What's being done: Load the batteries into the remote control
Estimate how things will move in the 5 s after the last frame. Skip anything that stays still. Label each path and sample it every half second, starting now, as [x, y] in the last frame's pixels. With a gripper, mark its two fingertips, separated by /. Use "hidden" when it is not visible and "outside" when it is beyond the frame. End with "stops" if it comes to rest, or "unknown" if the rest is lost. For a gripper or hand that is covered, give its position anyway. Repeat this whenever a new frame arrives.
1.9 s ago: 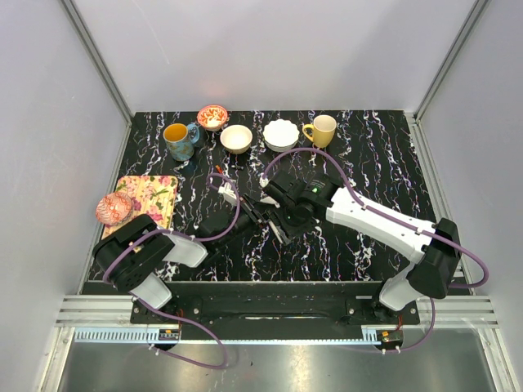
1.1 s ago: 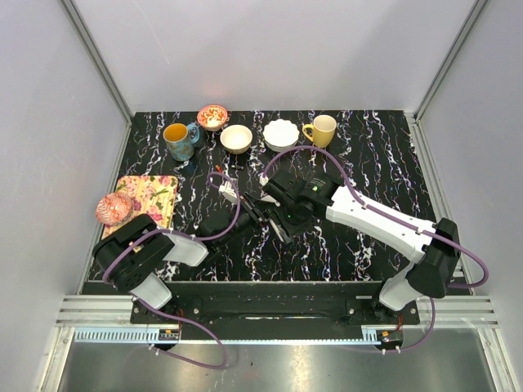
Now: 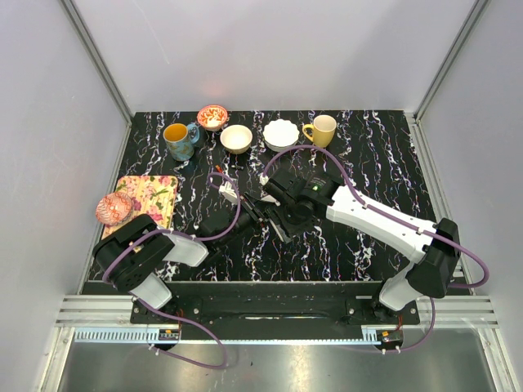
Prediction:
white remote control: [275, 219] [272, 220] [268, 221] [261, 226] [253, 225] [245, 224] [241, 223] [241, 223] [241, 223] [243, 224] [248, 228]
left gripper: [275, 206]/[266, 220] [274, 208]/[263, 221] [272, 209]/[259, 223] [266, 214]/[251, 228] [258, 213]/[243, 229] [251, 211]/[234, 230] [247, 210]/[230, 230] [247, 210]/[230, 230] [246, 209]/[230, 230] [248, 211]/[232, 232] [253, 216]/[238, 233]
right gripper: [285, 242]/[292, 238] [293, 243]/[300, 239] [301, 245]/[308, 241] [303, 257]/[312, 253] [299, 272]/[312, 269] [294, 286]/[313, 285] [292, 294]/[313, 294] [295, 295]/[312, 294] [293, 282]/[308, 282] [292, 264]/[306, 263] [298, 252]/[309, 249]

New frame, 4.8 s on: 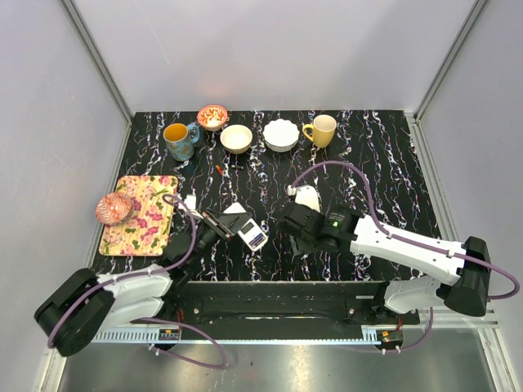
white remote control: [246, 227] [252, 230] [265, 220] [274, 213] stops
left gripper: [251, 215]/[235, 234] [257, 218]/[243, 233] [269, 208]/[256, 221] [277, 200]/[265, 214] stops
right gripper: [295, 255]/[307, 252] [302, 247]/[311, 244] [296, 247]/[305, 242] [287, 241]/[295, 235] [287, 236]/[297, 229] [283, 231]/[294, 224] stops

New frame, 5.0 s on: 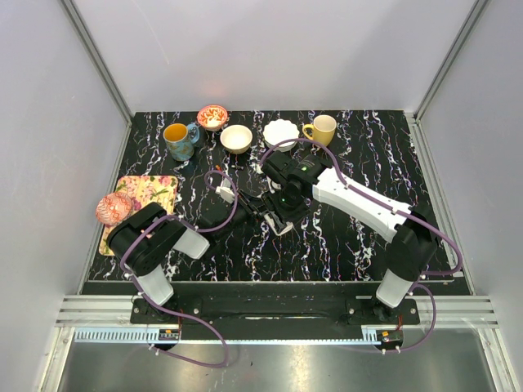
right gripper: [279, 230]/[292, 222] [279, 231]/[293, 221] [275, 226]/[291, 217] [277, 205]/[290, 197] [293, 201]/[305, 205] [295, 213]/[303, 218] stops

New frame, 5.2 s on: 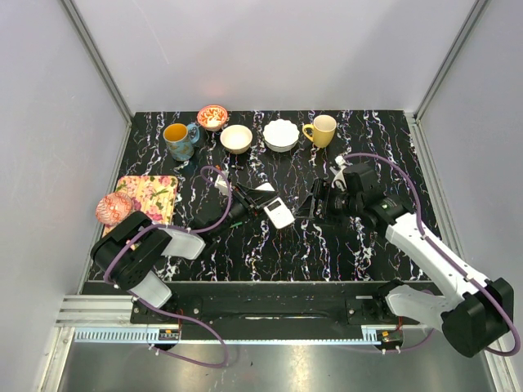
white remote control: [275, 206] [276, 207] [277, 208] [277, 208] [276, 208] [279, 206] [284, 203] [284, 205] [284, 205] [284, 204] [287, 206]
left gripper: [278, 193]/[263, 207] [280, 194]/[264, 209] [281, 196]/[266, 210] [281, 196]/[265, 209] [280, 195]/[265, 208] [284, 193]/[268, 207] [289, 191]/[272, 205] [290, 192]/[273, 205] [290, 192]/[273, 206] [290, 192]/[273, 205] [293, 194]/[276, 208]
right gripper: [294, 215]/[302, 218] [295, 213]/[303, 217] [295, 212]/[303, 216] [294, 212]/[300, 218] [293, 212]/[297, 220] [289, 212]/[293, 219] [285, 213]/[289, 217] stops

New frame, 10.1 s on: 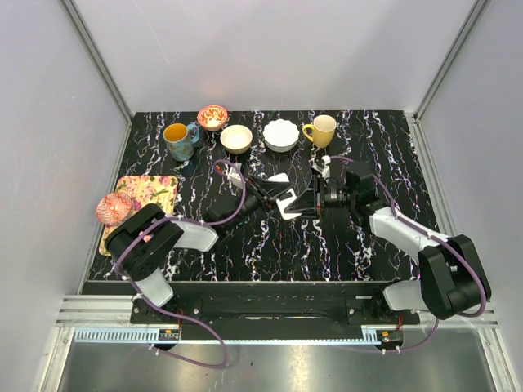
white remote control: [284, 197] [290, 199] [293, 203] [297, 221] [291, 222] [289, 213] [290, 202] stops
white battery cover: [289, 210] [295, 214] [297, 217] [297, 236] [291, 237] [291, 228] [293, 217] stops
left gripper: [292, 184]/[275, 199] [297, 187]/[280, 202] [299, 190]/[282, 204] [307, 209]/[286, 219] [302, 212]/[281, 220] [300, 202]/[280, 212] [301, 190]/[281, 203] stops
right gripper: [284, 210]/[289, 213] [282, 204]/[286, 209] [282, 201]/[286, 206] [284, 191]/[289, 196] [291, 200]/[296, 206] [293, 207]/[298, 213] [293, 212]/[298, 218] [292, 214]/[297, 219] stops

